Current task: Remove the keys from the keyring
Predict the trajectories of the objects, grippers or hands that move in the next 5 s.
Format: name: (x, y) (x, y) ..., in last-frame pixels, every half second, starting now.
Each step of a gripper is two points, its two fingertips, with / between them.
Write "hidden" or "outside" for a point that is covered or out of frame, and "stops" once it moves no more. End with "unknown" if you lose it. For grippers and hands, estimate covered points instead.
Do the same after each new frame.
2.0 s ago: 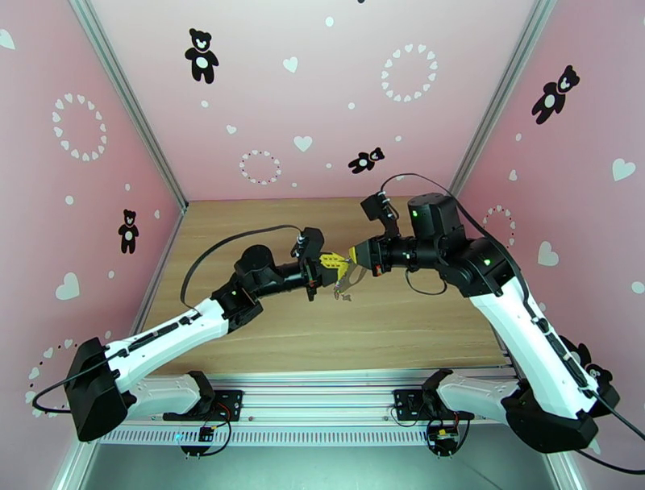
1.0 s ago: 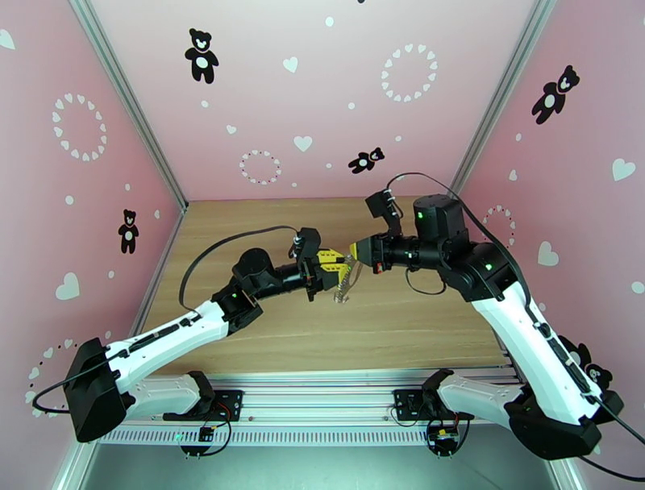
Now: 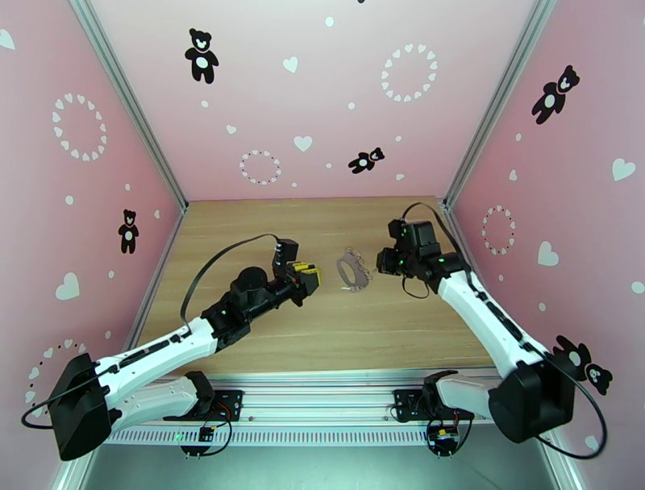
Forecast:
metal key holder plate with rings: (354, 270) (353, 270) (353, 270) (352, 270) (352, 270) (350, 270) (346, 265) (349, 260) (349, 256) (339, 255) (341, 256)
left gripper: (319, 269)/(313, 265) (317, 271)/(309, 268) (314, 273)/(304, 270) (310, 274)/(299, 271) (306, 274)/(293, 271) (303, 275)/(290, 271) (301, 274)/(287, 270) (318, 277)/(306, 270) (334, 278)/(324, 269) (346, 274)/(336, 264) (346, 269)/(336, 260)
right gripper: (379, 269)/(382, 265) (373, 273)/(377, 269) (367, 278)/(372, 272) (362, 281)/(368, 273) (359, 282)/(365, 273) (357, 280)/(361, 273) (356, 268)/(358, 265) (357, 256)/(359, 253) (356, 247)/(358, 244) (351, 249)/(353, 246) (351, 251)/(353, 248)

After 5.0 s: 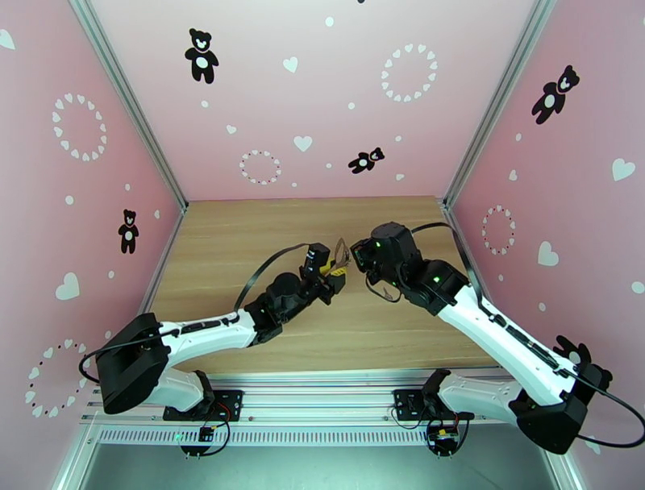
metal key holder plate with rings: (341, 256) (341, 255) (352, 265) (343, 260) (350, 266) (351, 268) (338, 269) (329, 270) stops
left gripper: (346, 269)/(336, 260) (348, 264)/(339, 256) (347, 259)/(341, 254) (349, 259)/(344, 252) (349, 260)/(347, 258) (349, 263)/(347, 261) (341, 254)/(339, 252) (335, 245)/(333, 243) (334, 242)/(333, 240) stops
right gripper: (351, 251)/(353, 248) (352, 252)/(354, 249) (352, 253)/(354, 250) (352, 253)/(354, 250) (352, 255)/(354, 252) (349, 251)/(358, 264) (355, 256)/(368, 253) (358, 261)/(372, 244) (345, 264)/(355, 246) (334, 265)/(340, 247) (329, 261)/(335, 244)

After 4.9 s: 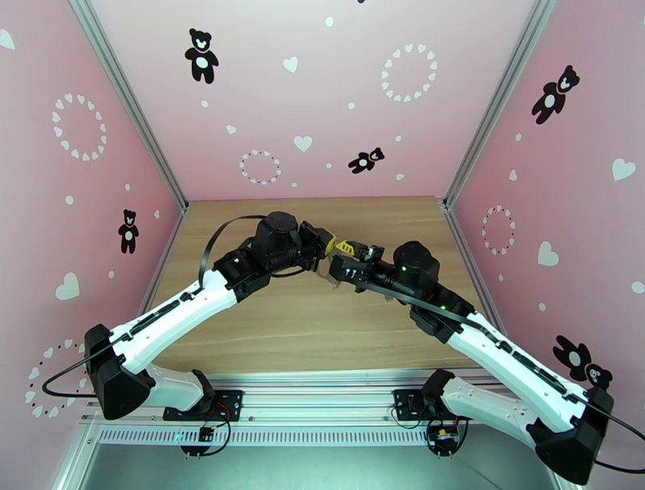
metal key holder plate with rings: (330, 267) (328, 267) (329, 265) (330, 261) (334, 264) (343, 257) (343, 260) (337, 272) (337, 277) (341, 276) (344, 276)
left gripper: (336, 239)/(334, 237) (336, 237)/(334, 235) (335, 235)/(333, 233) (335, 234)/(333, 232) (322, 226)/(316, 235) (312, 238)/(300, 238) (324, 256)/(311, 245) (341, 266)/(329, 254) (339, 263)/(329, 254) (337, 262)/(331, 255) (342, 262)/(335, 256)
right gripper: (330, 262)/(336, 245) (328, 256)/(333, 241) (326, 251)/(332, 238) (328, 246)/(332, 237) (336, 239)/(338, 236) (347, 237)/(348, 234) (348, 241)/(350, 238) (344, 247)/(346, 244) (345, 246)/(347, 243) stops

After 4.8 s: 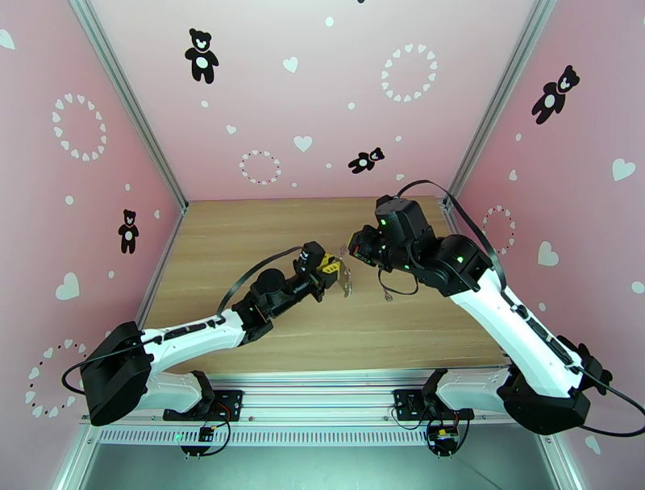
metal key holder plate with rings: (344, 274) (345, 278) (346, 277) (349, 276) (340, 274) (332, 272) stops
right gripper: (349, 246)/(351, 243) (350, 247)/(352, 244) (352, 248)/(354, 245) (354, 249)/(356, 246) (344, 251)/(346, 247) (338, 254)/(342, 248) (344, 268)/(352, 253) (339, 276)/(344, 263) (337, 266)/(340, 260) (340, 261)/(342, 258) (340, 259)/(342, 256)

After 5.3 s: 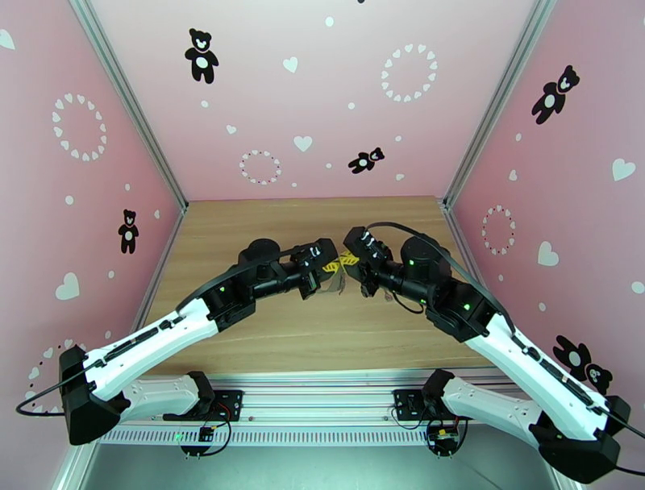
metal key holder plate with rings: (332, 277) (335, 282) (341, 284) (343, 279) (344, 281) (345, 285) (347, 284) (349, 282) stops
left gripper: (340, 264)/(338, 262) (333, 276)/(326, 262) (336, 275)/(330, 265) (342, 272)/(340, 268) (345, 270)/(343, 267) (348, 268)/(346, 265) (348, 271)/(345, 264) (348, 272)/(344, 263) (347, 267)/(345, 263) (350, 266)/(348, 262) (353, 264)/(350, 260)
right gripper: (339, 257)/(341, 254) (340, 260)/(342, 257) (347, 259)/(349, 256) (346, 261)/(348, 258) (346, 261)/(348, 258) (346, 261)/(348, 258) (348, 260)/(350, 257) (350, 259)/(352, 256) stops

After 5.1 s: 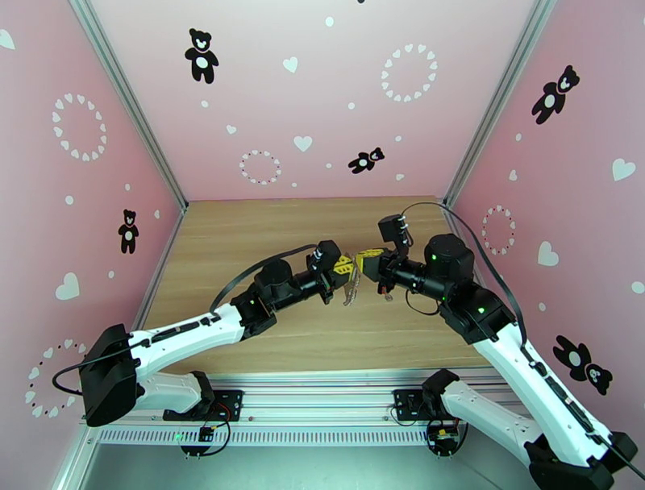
metal key holder plate with rings: (351, 278) (349, 280) (346, 281) (344, 285) (341, 288) stops
left gripper: (354, 264)/(351, 260) (352, 264)/(350, 261) (350, 267)/(348, 264) (347, 272)/(345, 269) (341, 277)/(336, 269) (338, 283)/(329, 268) (340, 281)/(331, 266) (341, 277)/(331, 264) (342, 281)/(334, 267) (345, 280)/(338, 266) (345, 278)/(341, 267)
right gripper: (355, 258)/(357, 255) (353, 260)/(355, 257) (350, 263)/(352, 260) (347, 267)/(349, 264) (344, 270)/(346, 267) stops

